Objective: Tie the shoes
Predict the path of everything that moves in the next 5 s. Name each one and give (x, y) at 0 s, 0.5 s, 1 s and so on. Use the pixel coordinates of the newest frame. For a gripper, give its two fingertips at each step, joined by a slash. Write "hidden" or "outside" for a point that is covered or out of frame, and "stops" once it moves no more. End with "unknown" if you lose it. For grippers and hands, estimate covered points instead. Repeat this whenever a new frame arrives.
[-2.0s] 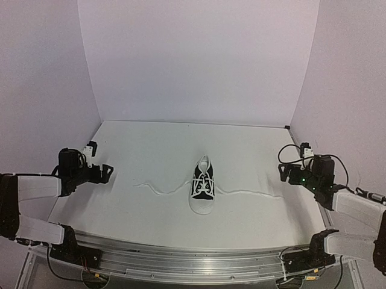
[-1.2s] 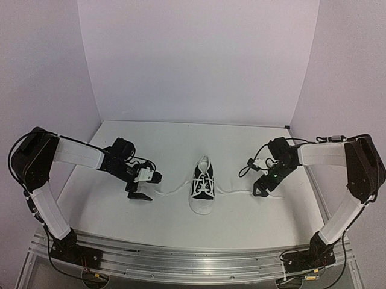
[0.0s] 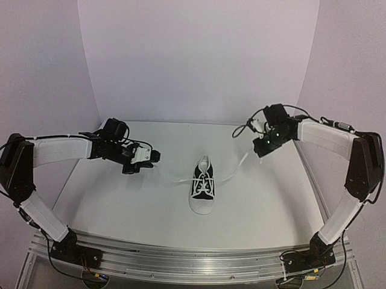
white shoelace end: (168, 178) (166, 177) (167, 174) (169, 168) (169, 167) (169, 167) (169, 168) (169, 175) (172, 197) (170, 202) (173, 202)
white shoelace end: (239, 166) (179, 172) (176, 183) (174, 185) (174, 186) (174, 186) (175, 186) (182, 186) (194, 188) (202, 184) (204, 185)
robot's left gripper: (152, 167)/(152, 167) (154, 168)/(154, 168) (154, 168)/(154, 168) (156, 160)/(156, 160) (157, 157)/(157, 158) (158, 157)/(158, 158) (158, 158)/(158, 158) (158, 167)/(158, 167) (161, 190)/(159, 196) (180, 159)/(176, 175) (201, 168)/(202, 173)
robot's right gripper: (255, 151)/(255, 151) (174, 156)/(174, 156) (163, 167)/(176, 159) (168, 178)/(179, 165) (157, 200)/(166, 185) (153, 194)/(162, 180) (162, 192)/(163, 190) (166, 185)/(166, 185) (197, 193)/(197, 193) (210, 185)/(210, 185) (213, 187)/(213, 187)

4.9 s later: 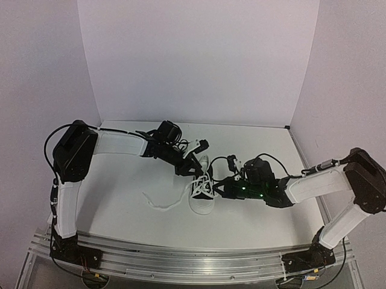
white shoelace end: (204, 185) (204, 186) (204, 187) (204, 187) (203, 184) (202, 182) (198, 181) (196, 182) (195, 182) (195, 179) (195, 178)
robot's left gripper: (200, 168)/(202, 173) (200, 171)/(202, 178) (201, 173)/(203, 179) (202, 175)/(202, 182) (202, 175)/(202, 176) (203, 171)/(203, 172) (201, 173)/(201, 173) (200, 175)/(200, 175) (198, 167)/(199, 172) (192, 164)/(192, 169) (194, 169)/(194, 175)
robot's right gripper: (213, 187)/(213, 187) (213, 188)/(213, 188) (213, 189)/(213, 189) (213, 189)/(213, 189) (209, 186)/(209, 186) (206, 180)/(206, 180) (201, 180)/(202, 180) (201, 176)/(201, 176) (201, 177)/(201, 177) (200, 175)/(200, 175) (197, 173)/(197, 173)

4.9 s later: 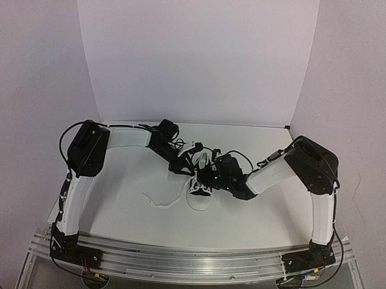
white shoelace end: (172, 200) (172, 200) (171, 200) (171, 200) (171, 200) (171, 200) (178, 199) (212, 183) (231, 176) (235, 179) (235, 182)
white shoelace end: (195, 178) (194, 178) (193, 178) (188, 178) (186, 178) (186, 177) (187, 172) (187, 168) (178, 165) (171, 168) (169, 169)
robot's left gripper: (194, 169)/(194, 175) (194, 168)/(192, 175) (192, 173)/(192, 173) (192, 172)/(192, 172) (190, 173)/(190, 173) (190, 173)/(190, 173) (187, 168)/(187, 168) (179, 165)/(179, 165) (160, 155)/(160, 155) (149, 165)/(149, 165) (148, 167)/(148, 167)
robot's right gripper: (197, 173)/(197, 173) (195, 173)/(195, 173) (194, 173)/(194, 173) (191, 170)/(201, 171) (174, 197)/(182, 185) (158, 210)/(161, 201) (175, 200)/(175, 200) (230, 172)/(230, 172) (256, 170)/(256, 170) (262, 177)/(262, 177) (261, 185)/(261, 185)

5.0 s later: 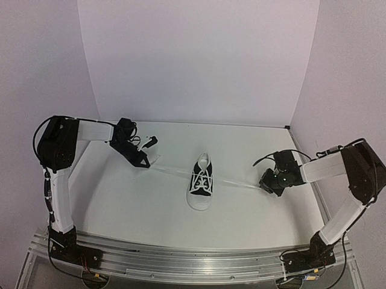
white shoelace end: (169, 169) (169, 170) (171, 169) (171, 168) (176, 171) (184, 174) (190, 172) (192, 170) (192, 170) (192, 170) (194, 175)
robot's left gripper: (148, 166)/(148, 167) (150, 161)/(150, 161) (155, 156)/(155, 156) (154, 154)/(154, 154) (154, 155)/(154, 155) (155, 165)/(159, 178) (184, 163)/(191, 177) (190, 169)/(197, 179) (192, 168)/(196, 174) (197, 171)/(197, 172) (201, 175)/(201, 176)
robot's right gripper: (262, 185)/(262, 185) (256, 177)/(268, 184) (183, 173)/(190, 162) (179, 174)/(180, 170) (183, 173)/(183, 173) (192, 163)/(192, 163) (196, 166)/(196, 166) (196, 166)/(196, 166) (196, 166)/(196, 166) (196, 167)/(196, 167) (226, 156)/(239, 162)

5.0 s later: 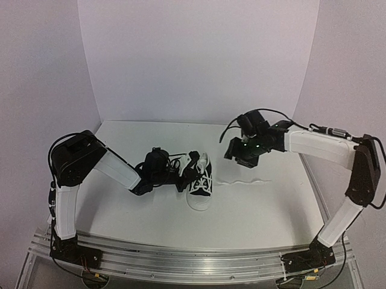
white shoelace end: (238, 182) (238, 182) (236, 180) (231, 177) (196, 161) (187, 165) (186, 170) (185, 171) (185, 172) (184, 173) (180, 174)
robot's left gripper: (201, 175)/(201, 176) (202, 178)/(203, 178) (203, 178)/(203, 178) (203, 178)/(203, 178) (203, 178)/(203, 178) (202, 180)/(202, 180) (202, 180)/(202, 180) (201, 178)/(202, 179) (202, 178)/(202, 179) (199, 174)/(202, 186) (183, 152)/(182, 166)
robot's right gripper: (226, 156)/(239, 162) (256, 180)/(268, 184) (255, 175)/(266, 180) (256, 174)/(256, 174) (193, 123)/(193, 123) (170, 142)/(184, 148) (204, 136)/(219, 143) (196, 164)/(209, 171) (195, 170)/(200, 172) (200, 169)/(200, 169) (200, 169)/(201, 169)

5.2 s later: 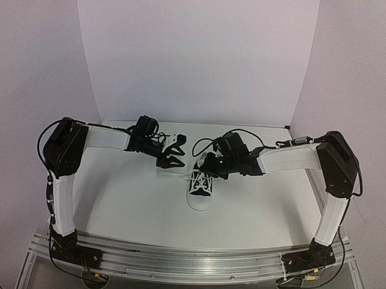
white shoelace end: (179, 174) (179, 174) (179, 175) (182, 183) (185, 191) (196, 191) stops
robot's left gripper: (184, 155)/(183, 166) (187, 166)/(186, 175) (190, 174)/(190, 174) (187, 177)/(187, 177) (194, 191)/(194, 191) (210, 186)/(210, 186) (201, 184)/(207, 188) (186, 183)/(191, 189) (194, 169)/(199, 173) (196, 167)/(199, 169) (198, 168)/(198, 168)
robot's right gripper: (201, 169)/(201, 169) (201, 169)/(201, 169) (200, 169)/(201, 169) (194, 165)/(194, 165) (195, 167)/(195, 167) (198, 168)/(198, 168) (198, 167)/(198, 167) (195, 165)/(195, 165) (195, 161)/(195, 161) (195, 162)/(195, 162) (191, 159)/(201, 166)

